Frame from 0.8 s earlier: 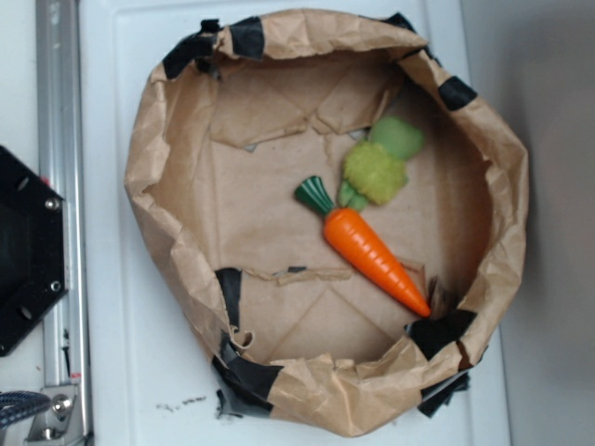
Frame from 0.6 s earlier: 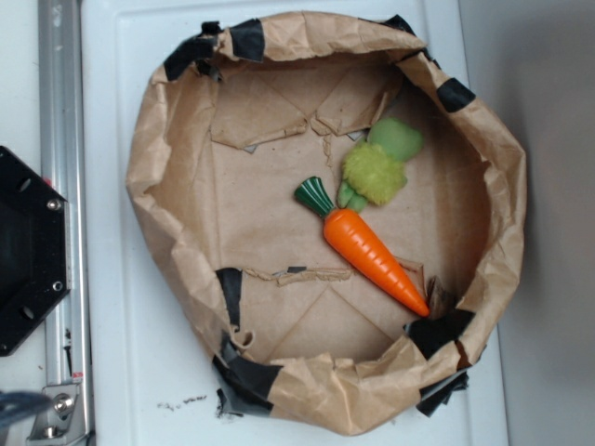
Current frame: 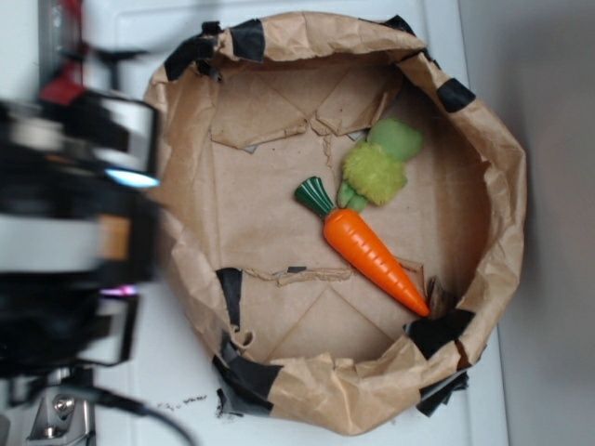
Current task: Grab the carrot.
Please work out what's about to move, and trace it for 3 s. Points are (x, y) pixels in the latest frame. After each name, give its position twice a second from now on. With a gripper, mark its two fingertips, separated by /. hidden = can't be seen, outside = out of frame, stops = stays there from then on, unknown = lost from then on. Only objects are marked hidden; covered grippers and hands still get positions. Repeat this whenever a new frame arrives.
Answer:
orange plastic carrot: (363, 247) (363, 247) (363, 247) (371, 242) (357, 241) (338, 246) (353, 203)
black robot gripper: (135, 172)/(119, 297) (309, 172)/(267, 269) (387, 193)/(347, 268) (390, 221)/(362, 262) (369, 222)/(349, 257) (351, 226)/(334, 267) (362, 179)/(351, 229)

